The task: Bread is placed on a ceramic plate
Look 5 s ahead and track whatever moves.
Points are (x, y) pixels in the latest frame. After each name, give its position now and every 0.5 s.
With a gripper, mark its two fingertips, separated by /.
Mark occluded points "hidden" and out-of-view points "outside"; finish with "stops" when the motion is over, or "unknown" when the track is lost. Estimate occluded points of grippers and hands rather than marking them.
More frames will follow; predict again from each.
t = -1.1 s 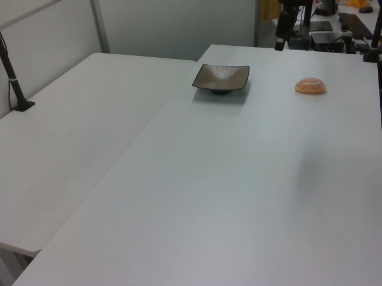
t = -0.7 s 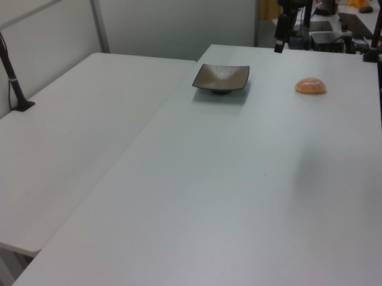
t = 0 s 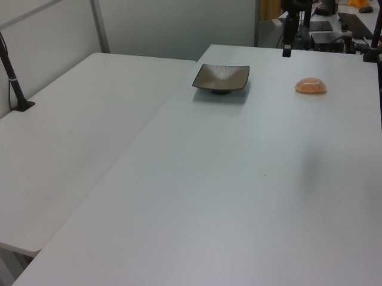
bread roll: (311, 86) (311, 86) (311, 86) (311, 86) (311, 86) (311, 86) (311, 86) (311, 86) (309, 73) (294, 53) (266, 49)
robot gripper: (286, 56)/(285, 45) (298, 52)/(291, 44) (306, 45)/(300, 38) (310, 46)/(305, 39) (309, 59)/(306, 50) (311, 76)/(308, 66) (312, 90)/(310, 79) (312, 91)/(311, 82) (309, 78)/(309, 70) (294, 59)/(294, 51) (266, 54)/(266, 47)

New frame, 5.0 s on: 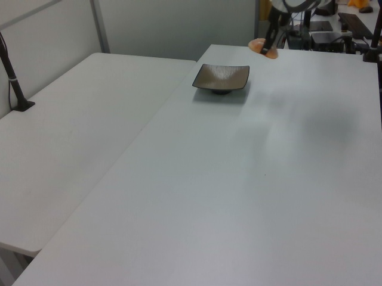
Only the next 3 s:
bread roll: (263, 49) (237, 58) (221, 74) (219, 80) stops
robot gripper: (263, 54)/(264, 46) (235, 62)/(236, 55) (220, 78)/(222, 71) (219, 83)/(221, 73) (220, 55)/(224, 48) (247, 30)/(249, 23) (287, 27)/(286, 19)

